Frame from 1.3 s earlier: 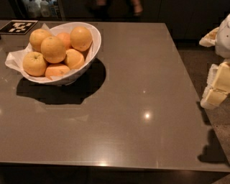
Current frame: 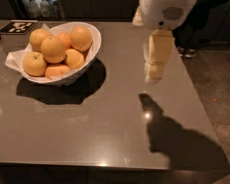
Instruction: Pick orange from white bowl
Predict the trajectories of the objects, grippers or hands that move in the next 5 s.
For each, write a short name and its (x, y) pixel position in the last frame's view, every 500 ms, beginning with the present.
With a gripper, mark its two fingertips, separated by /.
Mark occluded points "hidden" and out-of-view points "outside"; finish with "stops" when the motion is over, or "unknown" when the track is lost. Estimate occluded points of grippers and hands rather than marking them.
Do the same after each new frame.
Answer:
robot gripper with beige fingers: (152, 81)/(136, 23) (138, 74)/(123, 17) (124, 64)/(110, 9) (101, 57)/(88, 8) (90, 55)/(77, 9) (75, 54)/(62, 14) (64, 52)/(52, 18) (61, 49)/(49, 20) (60, 51)/(48, 23) (59, 54)/(48, 28) (59, 57)/(49, 32)

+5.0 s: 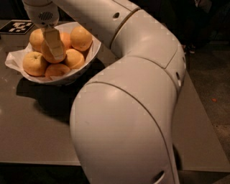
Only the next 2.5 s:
orange: (54, 50) (53, 50) (52, 50) (53, 46) (54, 43) (56, 42)
robot gripper with beige fingers: (59, 57)/(49, 32) (60, 59)/(50, 36) (61, 60)/(51, 41) (61, 58)/(52, 38) (61, 56)/(53, 35) (64, 57)/(56, 33)

